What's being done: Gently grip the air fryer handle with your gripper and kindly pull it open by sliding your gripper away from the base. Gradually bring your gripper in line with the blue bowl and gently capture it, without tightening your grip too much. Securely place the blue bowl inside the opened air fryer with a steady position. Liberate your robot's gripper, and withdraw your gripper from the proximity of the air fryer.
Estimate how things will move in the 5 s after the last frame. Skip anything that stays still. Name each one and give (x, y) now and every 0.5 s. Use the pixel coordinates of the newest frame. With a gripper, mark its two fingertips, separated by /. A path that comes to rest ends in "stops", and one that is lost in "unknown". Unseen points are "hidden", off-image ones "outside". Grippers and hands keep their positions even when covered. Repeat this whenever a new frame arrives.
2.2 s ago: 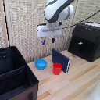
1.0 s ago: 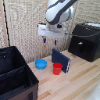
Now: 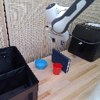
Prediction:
black air fryer drawer: (84, 47) (84, 47) (84, 47) (84, 47) (84, 47) (84, 47) (84, 47) (84, 48) (83, 48) (81, 49) (78, 51)
gripper: (62, 44)/(55, 41) (67, 43)/(61, 40) (73, 44)/(66, 41) (77, 44)/(71, 41) (81, 47)/(75, 44) (82, 48)/(76, 46) (85, 48)/(80, 47) (83, 48)/(80, 47) (82, 49)/(79, 48) (78, 50)/(75, 50) (73, 53)/(70, 52)

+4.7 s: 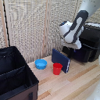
black air fryer drawer: (80, 50) (77, 52) (76, 53) stops
gripper: (76, 51)/(73, 50) (71, 54)/(68, 53) (70, 57)/(66, 56) (70, 54)/(63, 53) (68, 44)/(61, 43) (62, 42)/(54, 41) (57, 44)/(49, 43) (59, 46)/(49, 46) (56, 49)/(47, 50) (53, 54)/(44, 54) (51, 59)/(42, 59)

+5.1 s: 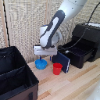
blue bowl: (41, 64) (41, 64) (41, 64) (40, 64) (38, 56) (39, 46) (43, 38) (51, 35) (58, 35) (65, 36) (69, 38)
red cup: (57, 69) (57, 69) (57, 69) (57, 69) (56, 69) (44, 73) (33, 77) stops
navy blue notebook: (61, 61) (61, 61) (62, 61) (62, 61) (59, 62) (55, 66) (52, 69) stops
gripper: (51, 60)/(42, 60) (50, 63)/(42, 63) (50, 65)/(42, 65) (47, 67)/(44, 67) (45, 59)/(44, 59) (45, 46)/(44, 46) (50, 37)/(50, 37) (58, 35)/(58, 35) (64, 36)/(63, 36) (71, 36)/(71, 36) (78, 38)/(77, 38)

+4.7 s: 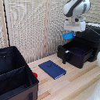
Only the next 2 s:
blue bowl: (68, 36) (70, 40) (73, 44) (72, 48) (72, 52)
gripper: (74, 37)/(74, 37) (79, 40)/(79, 40) (79, 45)/(79, 45) (78, 51)/(78, 51) (78, 53)/(77, 53)

